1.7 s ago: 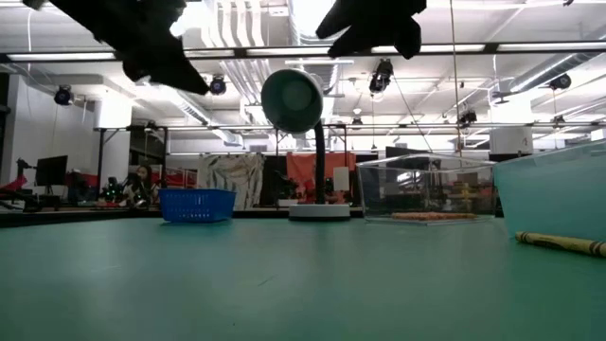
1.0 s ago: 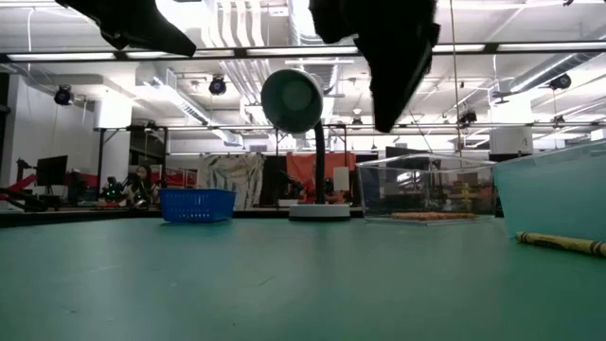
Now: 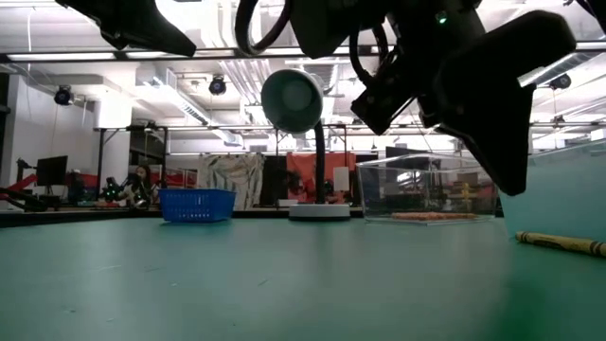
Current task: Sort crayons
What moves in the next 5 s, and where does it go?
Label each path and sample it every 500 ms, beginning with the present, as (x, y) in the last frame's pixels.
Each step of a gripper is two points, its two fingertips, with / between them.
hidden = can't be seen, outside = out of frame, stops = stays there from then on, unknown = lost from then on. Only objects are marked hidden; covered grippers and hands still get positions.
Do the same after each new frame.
yellow crayon: (567, 244) (567, 244) (567, 244) (568, 244) (574, 244) (576, 243) (579, 243) (568, 245) (548, 247) (539, 249) (537, 249)
teal plastic bin: (564, 196) (564, 196) (564, 196) (565, 196) (569, 196) (573, 196) (578, 197) stops
robot's right gripper: (519, 191)/(515, 190) (524, 202)/(524, 202) (534, 216)/(534, 216) (541, 223)/(541, 223) (541, 244)/(541, 243) (505, 201)/(505, 201) (556, 221)/(555, 221) (542, 241)/(541, 241) (487, 206)/(486, 206) (496, 216)/(489, 210) (475, 261)/(471, 252)

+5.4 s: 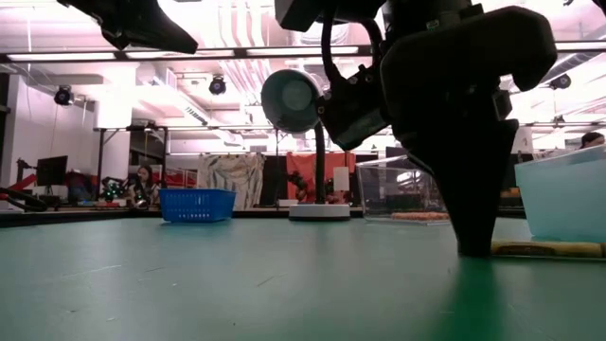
yellow crayon: (537, 249) (403, 145) (299, 60) (264, 27) hidden hidden (203, 17) (142, 64) hidden hidden hidden
robot's left gripper: (193, 48)/(194, 47) (195, 47)/(196, 45) (224, 0)/outside outside outside outside outside (99, 101)/(99, 101) outside outside outside
robot's right gripper: (465, 267)/(464, 266) (373, 152)/(373, 152) (239, 6)/(240, 7) outside outside outside outside outside outside outside outside

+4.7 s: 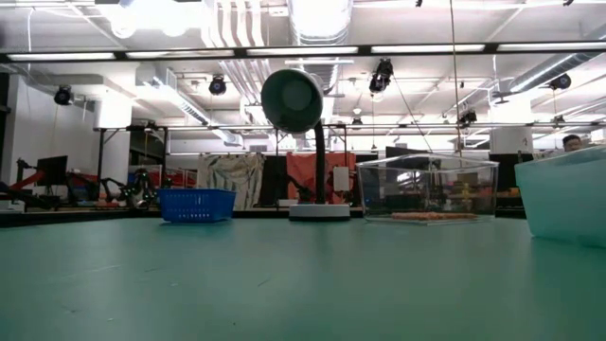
robot's left gripper: outside outside (181, 21)/(172, 17) (150, 31)/(143, 26) (132, 42)/(125, 38) (127, 44)/(121, 40) (139, 78)/(135, 75) (144, 96)/(144, 93) stops
robot's right gripper: outside outside outside outside outside/(476, 8) (506, 1)/(492, 11) (495, 61)/(483, 66) (483, 66)/(476, 75) stops

